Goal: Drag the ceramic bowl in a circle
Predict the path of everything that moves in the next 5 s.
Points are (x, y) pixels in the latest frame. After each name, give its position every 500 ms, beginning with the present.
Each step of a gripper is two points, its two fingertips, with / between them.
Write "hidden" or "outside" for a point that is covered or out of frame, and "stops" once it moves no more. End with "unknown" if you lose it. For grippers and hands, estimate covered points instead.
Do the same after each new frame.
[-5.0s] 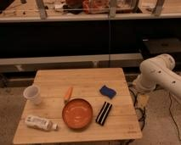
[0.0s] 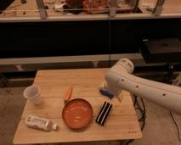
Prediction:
robot's right gripper: (118, 99)/(99, 89) (114, 98)/(95, 91) (111, 98)/(91, 93) (108, 99)/(88, 95) (105, 100)/(86, 96) (104, 101)/(85, 96) (103, 102)/(84, 97) (102, 103)/(84, 97) (101, 103)/(83, 97) stops

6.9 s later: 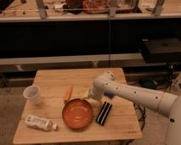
orange ceramic bowl: (77, 114) (77, 114) (77, 114) (77, 114) (77, 111) (77, 107) (76, 103) stops
robot's right gripper: (98, 103)/(81, 99) (98, 103)/(81, 99) (97, 102)/(80, 100) (95, 102)/(77, 104) (93, 104)/(80, 106) (89, 105)/(85, 106) (89, 104)/(87, 104) (86, 102)/(85, 102) (87, 104)/(86, 105) (85, 104)/(84, 104) (84, 104)/(83, 104)

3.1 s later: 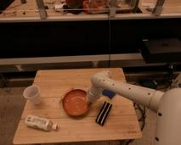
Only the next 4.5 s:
robot's right gripper: (89, 104)/(87, 104) (86, 102)/(85, 102) (87, 104)/(86, 104) (84, 104)/(83, 104) (85, 104)/(84, 104) (84, 104)/(83, 104) (85, 103)/(84, 104) (85, 103)/(84, 103) (85, 101)/(84, 101) (92, 100)/(91, 99)

